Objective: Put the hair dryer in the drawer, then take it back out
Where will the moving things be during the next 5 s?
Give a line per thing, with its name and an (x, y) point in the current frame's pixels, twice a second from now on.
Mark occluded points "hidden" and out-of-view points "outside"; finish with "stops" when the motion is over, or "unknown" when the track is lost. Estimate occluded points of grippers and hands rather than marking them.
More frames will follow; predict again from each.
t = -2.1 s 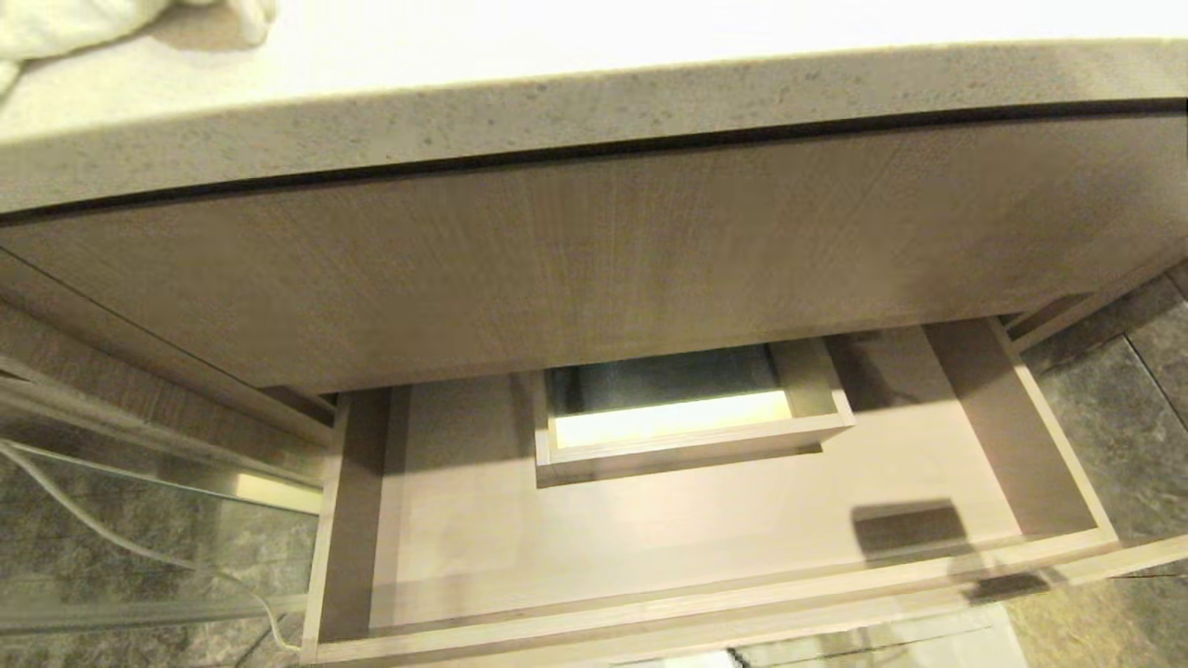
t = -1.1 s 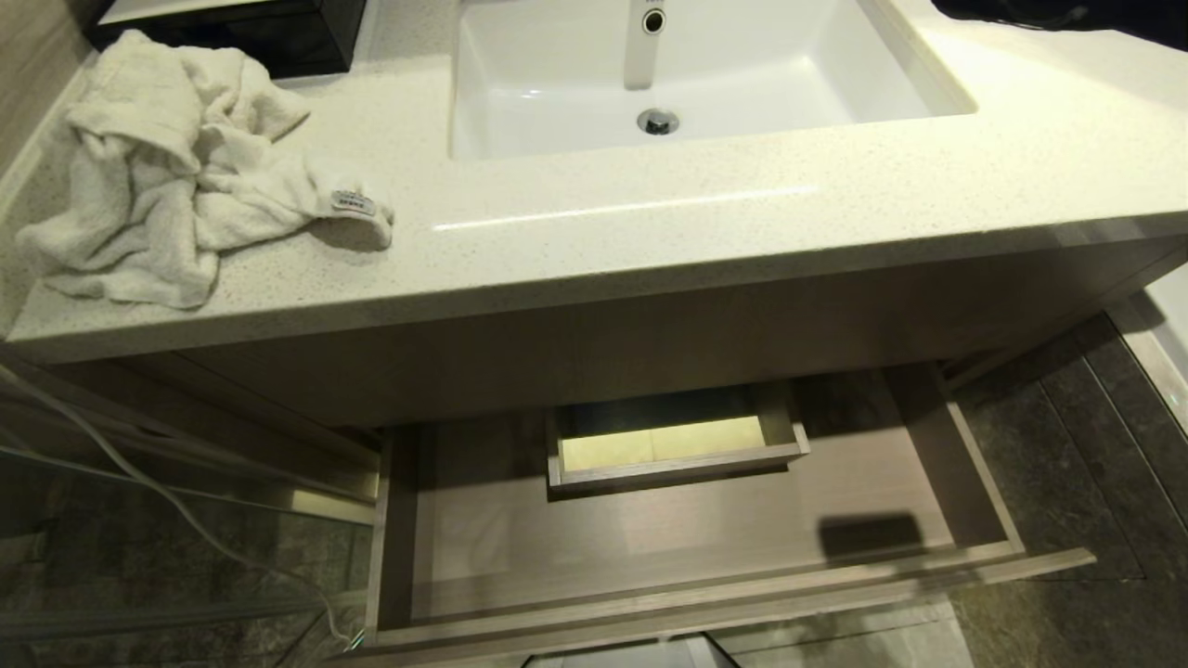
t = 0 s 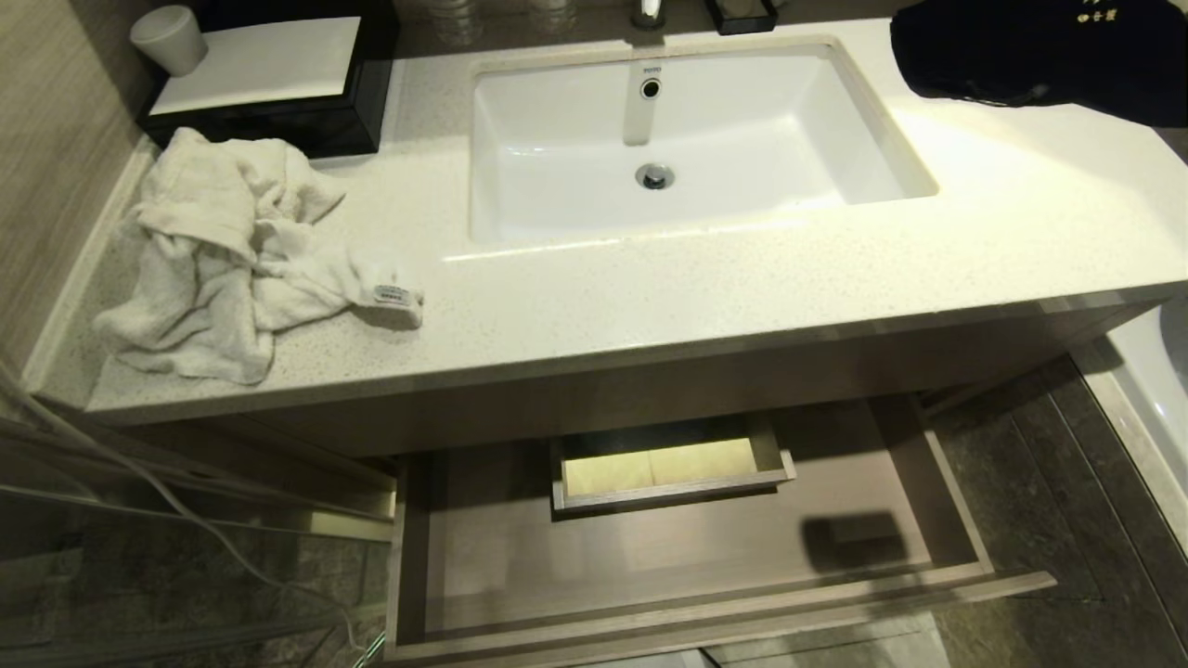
white hair dryer: hidden hidden hidden (1154, 176) (1132, 198) (1113, 216) (1111, 218) (1110, 219) (1110, 219) (1104, 210) (1091, 192)
wooden drawer: (687, 533) (701, 569) (709, 593) (715, 609) (715, 609) (715, 609) (715, 609) (715, 609) (715, 609) (712, 601) (707, 586)
robot's right gripper: outside outside outside outside (1185, 220) (1139, 237) outside outside outside outside outside

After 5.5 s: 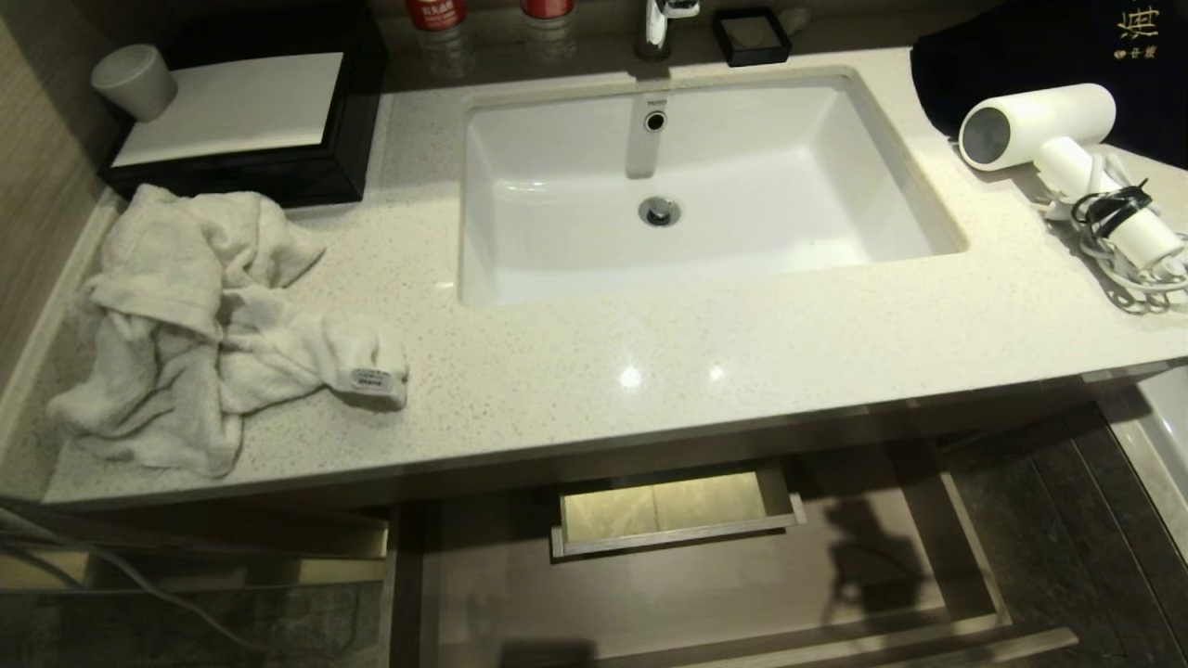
white hair dryer: (1078, 174) (1037, 122) (1002, 83) (1024, 51) (1088, 27) (1132, 22) hidden hidden hidden hidden hidden
wooden drawer: (702, 572) (687, 532) (678, 493) (678, 472) (684, 463) (692, 455) (698, 452) (700, 462) (701, 473) stops

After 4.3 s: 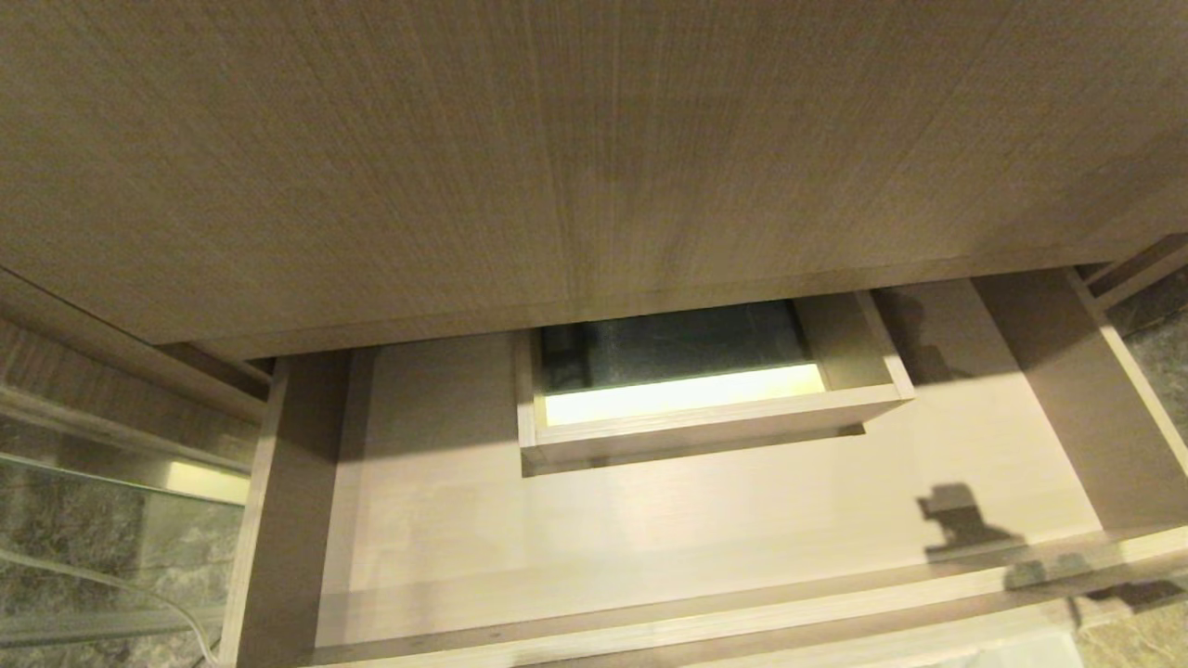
wooden drawer: (702, 479) (702, 479) (702, 479) (702, 479) (701, 475) (686, 440) (665, 380) (668, 346) stops
robot's right gripper: outside outside outside (1183, 649) (1151, 627) (1107, 524) (1044, 345) (1097, 304) outside outside outside

